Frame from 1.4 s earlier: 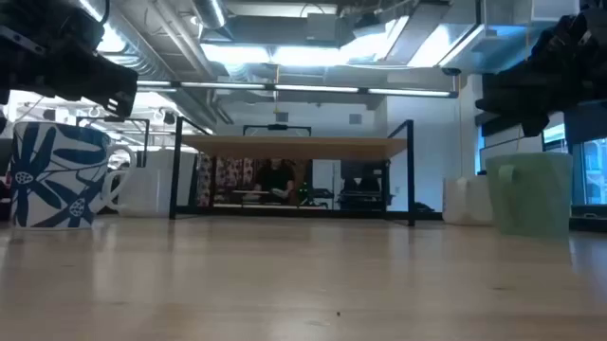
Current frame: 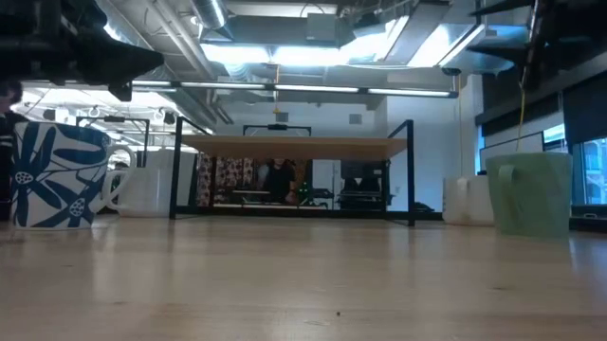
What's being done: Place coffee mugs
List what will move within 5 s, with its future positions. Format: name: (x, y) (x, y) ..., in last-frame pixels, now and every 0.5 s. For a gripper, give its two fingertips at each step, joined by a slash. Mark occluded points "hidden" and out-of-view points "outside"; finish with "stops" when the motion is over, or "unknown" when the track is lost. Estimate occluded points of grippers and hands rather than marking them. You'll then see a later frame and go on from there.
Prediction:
green mug: (530, 194) (530, 194) (530, 194) (530, 194) (500, 170) (442, 112) (373, 53) (360, 78) (365, 111) (366, 119) (366, 120)
robot's left gripper: (163, 60)/(163, 60) (164, 59)/(164, 59) (164, 59)/(164, 59) (164, 59)/(164, 59) (164, 59)/(164, 59) (164, 59)/(164, 59) (159, 39)/(159, 39) (166, 49)/(166, 49) stops
robot's right gripper: (469, 17)/(466, 47) (481, 51)/(488, 77) (498, 138)/(517, 152) (485, 180)/(502, 184) (498, 185)/(499, 185) (426, 80)/(426, 81) (351, 31)/(351, 31) (352, 71)/(352, 71) (353, 105)/(353, 105) (357, 116)/(358, 116) (354, 115)/(356, 116)

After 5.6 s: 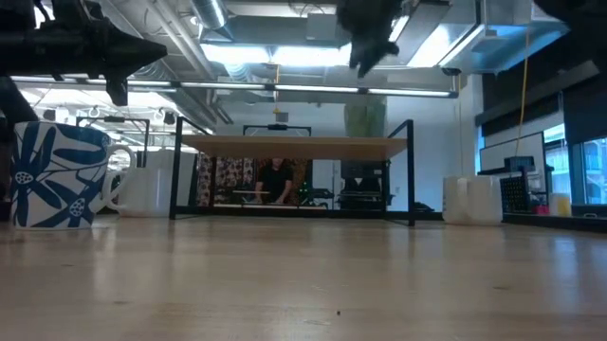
pink mug: hidden hidden hidden hidden hidden hidden hidden (586, 93) (363, 19) (305, 14) (310, 46)
robot's left gripper: (167, 51)/(167, 51) (164, 47)/(164, 47) (161, 58)/(161, 58) (165, 63)/(165, 63) (166, 65)/(166, 65) (166, 66)/(166, 66) (166, 68)/(166, 68) (166, 74)/(166, 74) (166, 74)/(166, 74) stops
robot's right gripper: (351, 67)/(358, 74) outside outside outside outside outside outside (593, 94)/(592, 94) (372, 10)/(372, 10) (318, 8)/(318, 8) (313, 49)/(313, 49)

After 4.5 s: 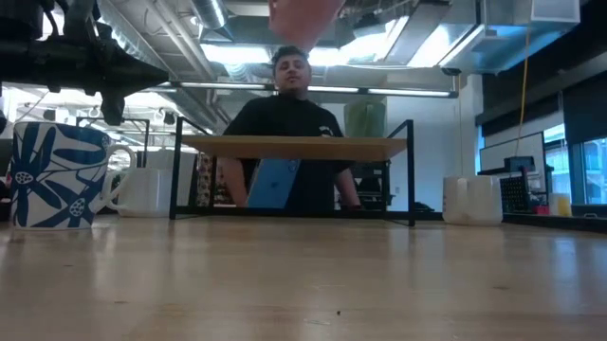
pink mug: (305, 14) (310, 46) (315, 78) (318, 102) (317, 112) stops
robot's left gripper: (168, 78)/(168, 78) (168, 78)/(168, 78) (168, 82)/(168, 82) (168, 82)/(168, 82) (168, 83)/(168, 83) (169, 85)/(169, 85) (169, 76)/(169, 76) (200, 58)/(202, 48) (266, 78)/(272, 72) (284, 103)/(290, 100) (282, 101)/(288, 98)
robot's right gripper: (318, 8)/(318, 8) (313, 49)/(313, 49) (323, 87)/(323, 87) (326, 101)/(326, 101) (321, 102)/(322, 103) (315, 98)/(319, 97) (317, 56)/(321, 61) (350, 43)/(351, 49) (417, 42)/(416, 49) (436, 46)/(434, 51) (435, 48)/(433, 54)

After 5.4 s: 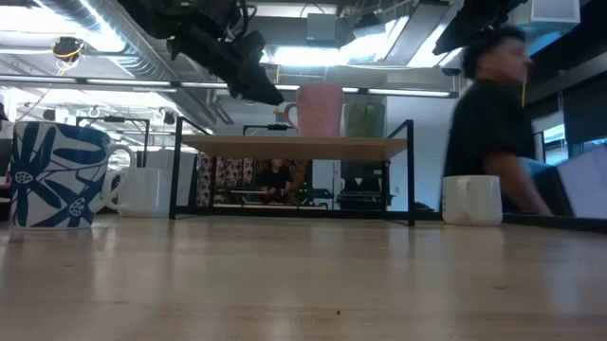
pink mug: (317, 112) (317, 112) (320, 112) (323, 110) (306, 93) (290, 89) (306, 103) (322, 117) (325, 120) stops
robot's left gripper: (279, 105)/(282, 103) (288, 116)/(289, 113) (297, 112)/(297, 108) (300, 108)/(300, 107) (285, 85)/(287, 84) (279, 76)/(282, 76) (309, 95)/(313, 95) (312, 112)/(316, 112) (313, 114)/(317, 113) (312, 114)/(320, 113) (311, 112)/(323, 112)

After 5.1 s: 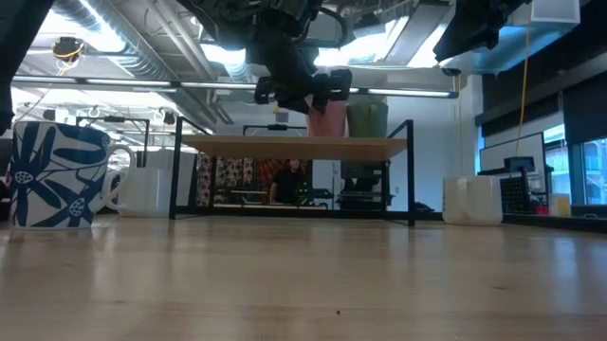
lavender mug: hidden hidden hidden hidden hidden hidden hidden hidden (43, 55) (216, 31) (242, 72)
robot's left gripper: (312, 109)/(324, 108) (312, 81)/(324, 80) (291, 27)/(299, 19) outside outside outside outside outside (3, 84)/(1, 82) (218, 32)/(219, 31) (242, 64)/(242, 64)
robot's right gripper: (433, 53)/(436, 60) (433, 53)/(436, 60) (432, 51)/(435, 58) (432, 48)/(434, 56) (432, 49)/(433, 56) (433, 49)/(434, 56) (433, 50)/(434, 57) (433, 51)/(434, 57) (426, 41)/(427, 49) (421, 36)/(424, 44) (420, 41)/(424, 49)

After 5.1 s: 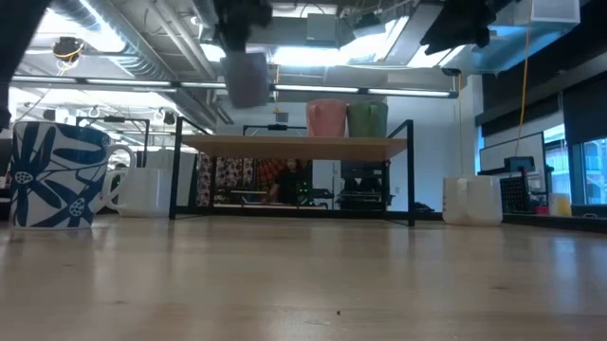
lavender mug: (247, 80) (262, 100) (275, 117) (278, 118) (284, 119) stops
robot's left gripper: (242, 75)/(243, 74) (266, 104)/(267, 104) (272, 113)/(273, 113) (275, 113)/(275, 112) (278, 112)/(279, 111) (287, 86)/(289, 84) (301, 94)/(305, 93) (297, 103)/(302, 101) (298, 106)/(300, 106) (295, 106)/(296, 106) (291, 106)/(292, 106)
robot's right gripper: (420, 46)/(424, 54) (414, 68)/(419, 73) stops

